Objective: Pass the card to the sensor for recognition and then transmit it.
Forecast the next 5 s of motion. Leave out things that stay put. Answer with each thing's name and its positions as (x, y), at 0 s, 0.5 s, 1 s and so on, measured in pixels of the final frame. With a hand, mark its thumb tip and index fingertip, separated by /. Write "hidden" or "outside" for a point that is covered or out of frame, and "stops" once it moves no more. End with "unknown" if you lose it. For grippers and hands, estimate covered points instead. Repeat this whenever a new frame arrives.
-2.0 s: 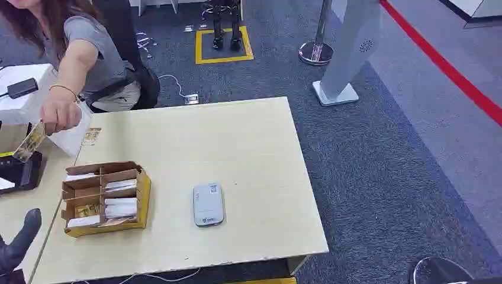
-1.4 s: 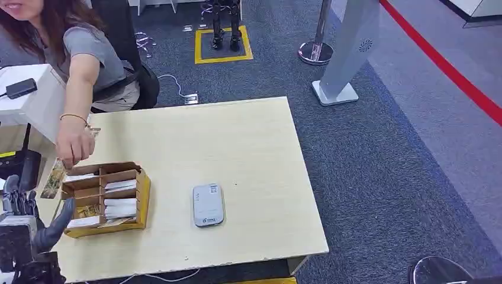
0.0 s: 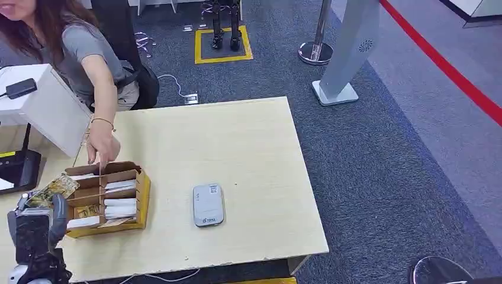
yellow-green picture card: (53, 193) (72, 180) (117, 172) (152, 166) hidden hidden hidden hidden (106, 162) (50, 163) (45, 148)
left robot hand: (58, 196)/(42, 193) (76, 184)/(63, 179) (119, 176)/(110, 169) (160, 172)/(155, 164) (192, 182)/(190, 173) (207, 191)/(208, 182) (204, 189)/(206, 180) (191, 174)/(192, 164) (109, 165)/(101, 158) (56, 166)/(37, 161) (52, 152)/(34, 145)
human hand on the right: (90, 162)/(102, 170) (125, 127)/(129, 132) (125, 127)/(129, 132) (125, 127)/(129, 133) (125, 128)/(129, 133) (125, 128)/(129, 133) (131, 127)/(135, 132) (146, 124)/(151, 129) (120, 132)/(123, 137) (65, 133)/(93, 141) (62, 138)/(67, 145)

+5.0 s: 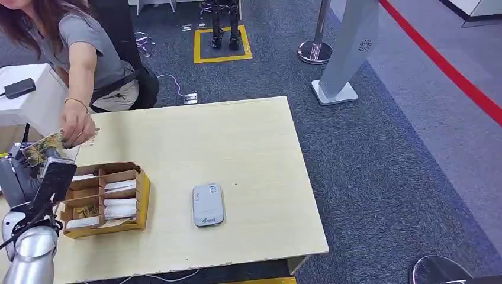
yellow-green picture card: (45, 148) (65, 115) (99, 106) (116, 121) stops
left robot hand: (52, 152)/(34, 145) (64, 155)/(16, 133) (71, 166)/(3, 136) (54, 212)/(0, 201) (36, 236)/(0, 231) outside outside (65, 250)/(15, 218) (102, 242)/(74, 202) (111, 249)/(90, 208) (115, 246)/(97, 205)
human hand on the right: (62, 138)/(67, 145) (79, 106)/(78, 116) (102, 95)/(106, 107) (112, 115)/(117, 123) (112, 119)/(116, 130) (114, 123)/(116, 137) stops

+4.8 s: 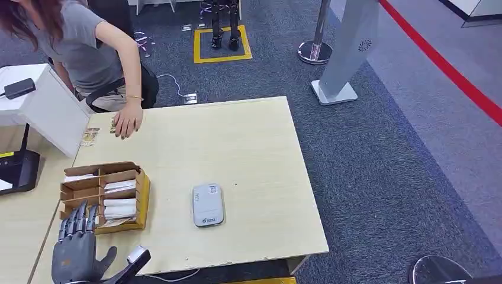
yellow cardboard box with dividers: (106, 198) (106, 198) (106, 198) (106, 198) (106, 198) (97, 203) (89, 208) (81, 214) (95, 208) (104, 201) (106, 196)
left robot hand: (114, 248)/(94, 207) (116, 242)/(100, 201) (118, 244)/(105, 202) (117, 245)/(105, 202) (117, 245)/(105, 202) (118, 238)/(110, 208) (118, 230)/(115, 215) (122, 226)/(120, 216) (126, 224)/(123, 214) (123, 214)/(121, 204) (100, 186)/(99, 174)
human hand on the right: (113, 123)/(116, 137) (114, 123)/(116, 137) (114, 123)/(116, 137) (114, 123)/(116, 137) (114, 123)/(116, 137) (114, 123)/(116, 137) (114, 123)/(116, 137) (89, 127)/(96, 134) (93, 150)/(100, 157) (96, 162)/(103, 168) (97, 156)/(106, 165)

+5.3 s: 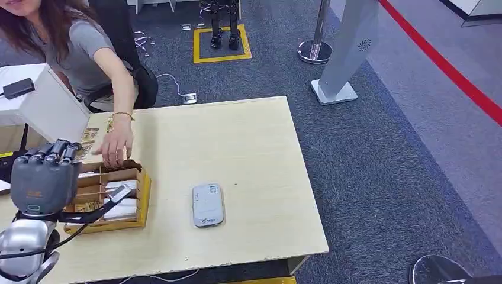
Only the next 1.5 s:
small gold printed packet: (79, 154) (71, 157) (53, 151) (53, 151)
left robot hand: (76, 162)/(77, 147) (66, 164)/(68, 152) (47, 159)/(48, 146) (48, 159)/(49, 146)
human hand on the right: (93, 153)/(107, 166) (82, 128)/(78, 143) (60, 142)/(65, 147) (60, 142)/(64, 147)

